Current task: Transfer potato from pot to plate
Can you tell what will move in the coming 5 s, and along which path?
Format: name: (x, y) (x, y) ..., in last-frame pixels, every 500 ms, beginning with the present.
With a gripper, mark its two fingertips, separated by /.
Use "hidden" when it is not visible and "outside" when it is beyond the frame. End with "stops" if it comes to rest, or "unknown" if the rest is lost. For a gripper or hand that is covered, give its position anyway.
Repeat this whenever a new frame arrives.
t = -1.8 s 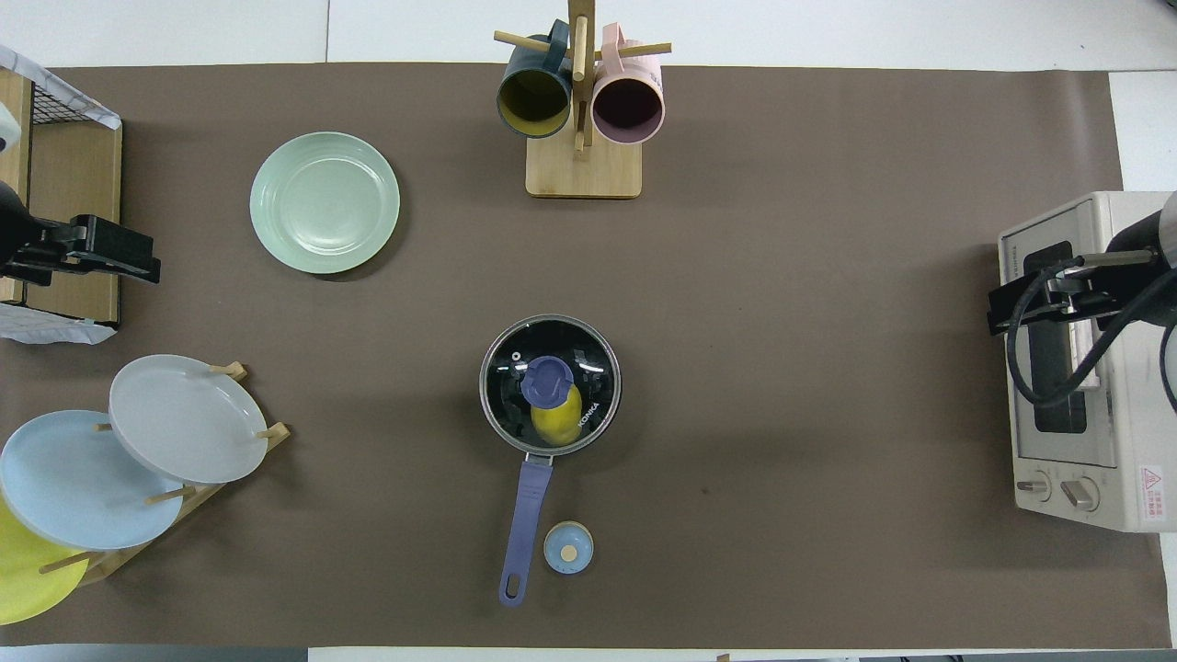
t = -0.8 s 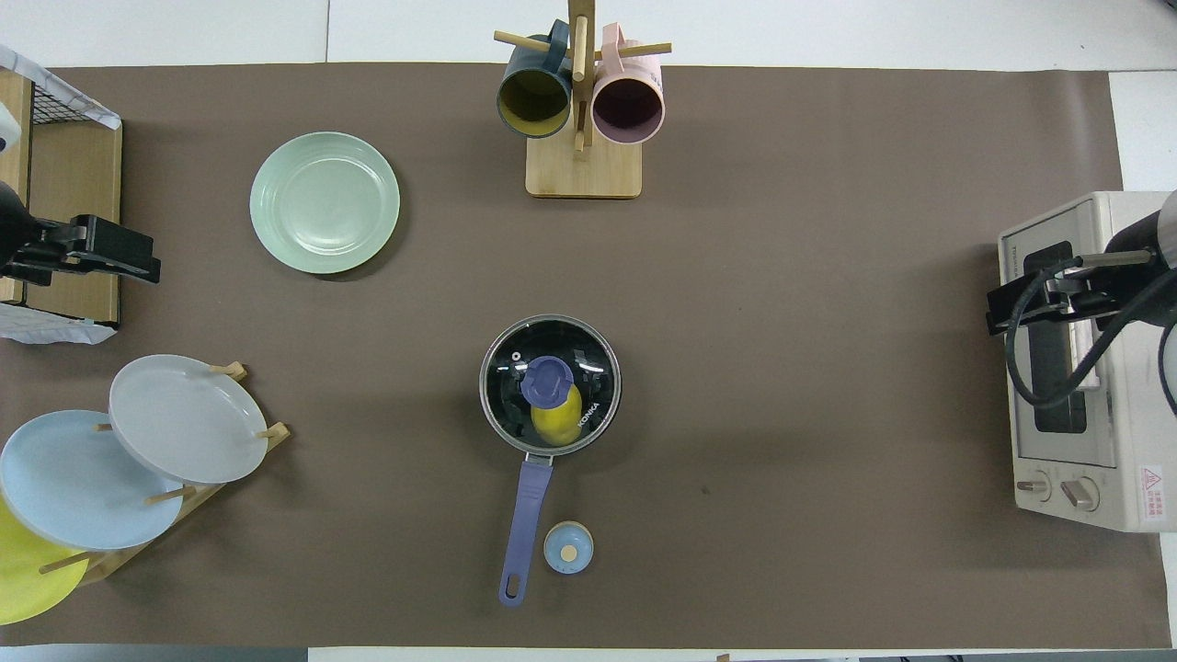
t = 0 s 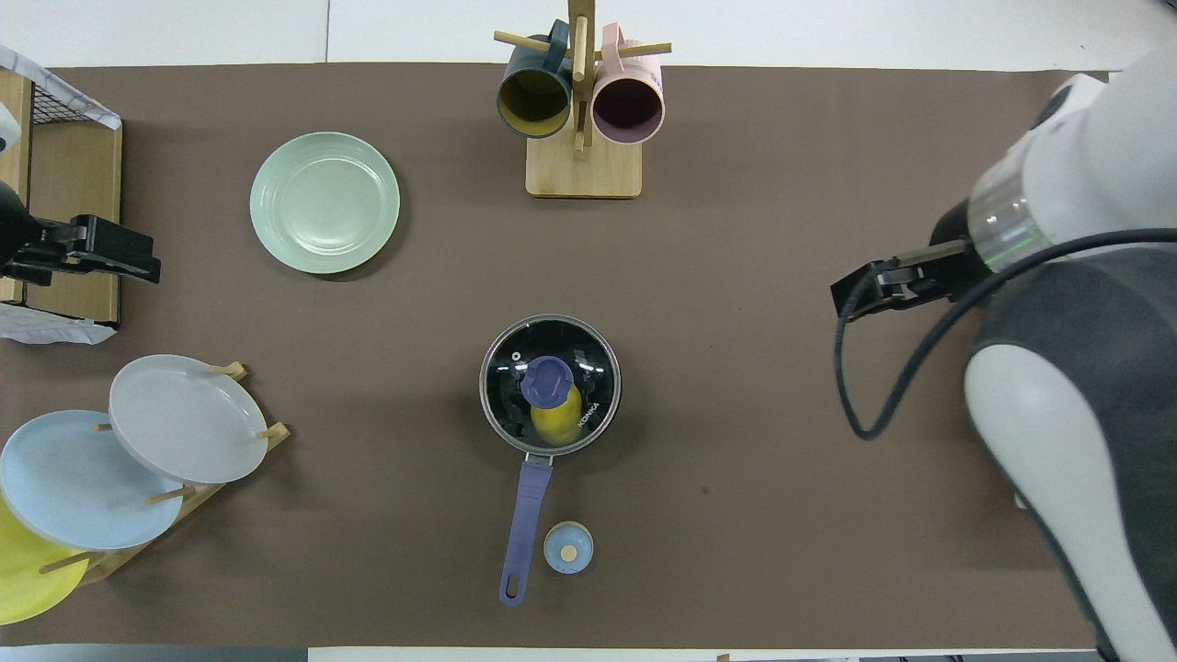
glass lid with blue knob: (550, 383) hidden hidden hidden (550, 383) (551, 381) (600, 356) (732, 294) (828, 272) (874, 290) (882, 303)
robot's left gripper: (145, 268)/(42, 271) (145, 268)/(42, 271) (145, 268)/(42, 271) (145, 268)/(42, 271) (145, 268)/(42, 271) (145, 268)/(42, 271) (145, 268)/(42, 271) (163, 274)/(60, 275) (306, 309)/(207, 298) (541, 379)/(459, 376) (580, 384)/(509, 384)
robot's right gripper: (945, 292)/(850, 311) (680, 318)/(589, 332) (562, 350)/(484, 365) (567, 356)/(494, 372) (570, 374)/(502, 390) (565, 374)/(516, 386) (581, 352)/(529, 365) (742, 266)/(691, 284) (876, 253)/(832, 273) (910, 276)/(869, 294) (907, 285)/(859, 305)

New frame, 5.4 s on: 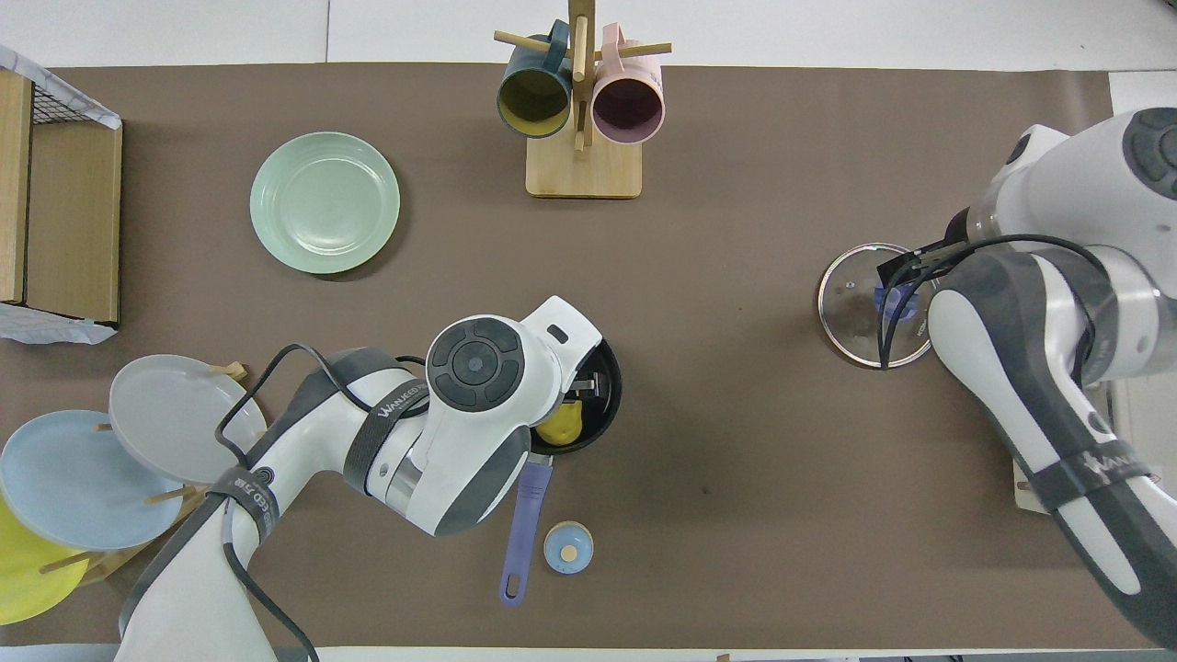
yellow potato: (555, 408) (555, 408) (555, 408) (555, 408) (552, 399) (542, 376) (413, 284) (292, 221) (330, 226) stops
robot's left gripper: (582, 387)/(513, 392) (586, 396)/(520, 403) (591, 401)/(525, 408) (585, 405)/(540, 410) (584, 401)/(539, 407) (569, 368)/(519, 378) (427, 266)/(373, 274) (307, 208)/(259, 211) (348, 223)/(305, 223) (351, 217)/(288, 216) (236, 181)/(154, 184)
robot's right gripper: (963, 256)/(890, 277) (1071, 291)/(974, 312) (1074, 300)/(977, 314) (1088, 304)/(987, 313) (1101, 309)/(1001, 316) (1096, 308)/(996, 316) (1104, 308)/(1004, 315) (1103, 306)/(1004, 312) (1117, 306)/(1016, 311) stops

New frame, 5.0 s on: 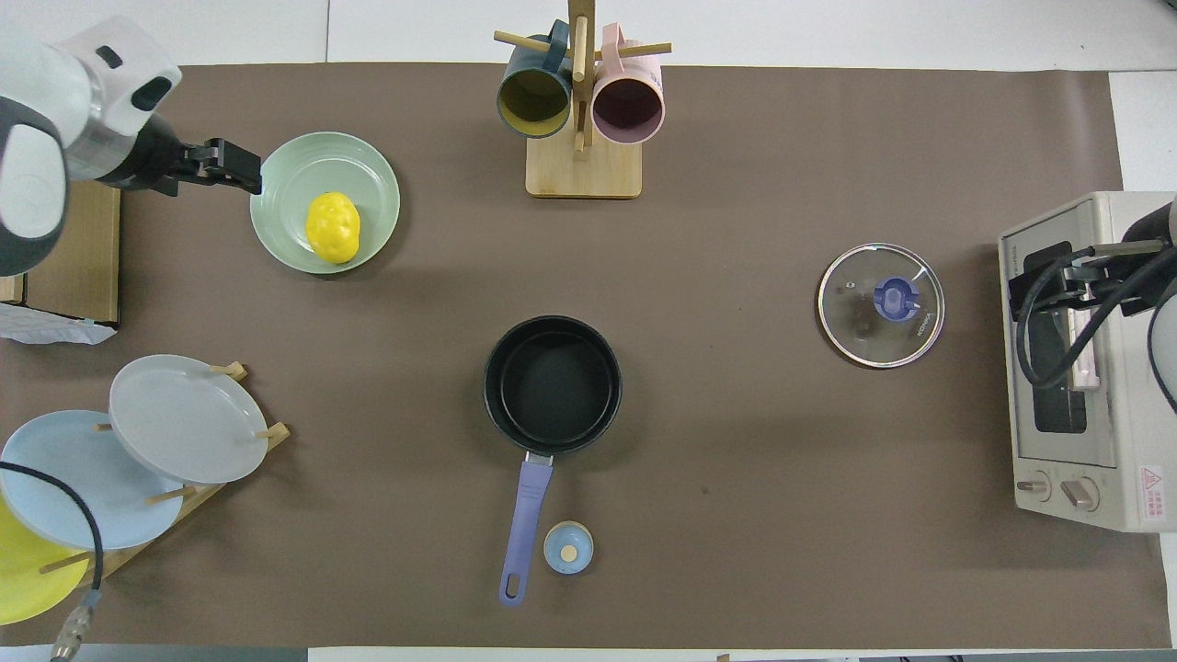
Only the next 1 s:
robot's left gripper: (249, 181)/(169, 183) (128, 255)/(24, 257) (142, 313)/(44, 316)

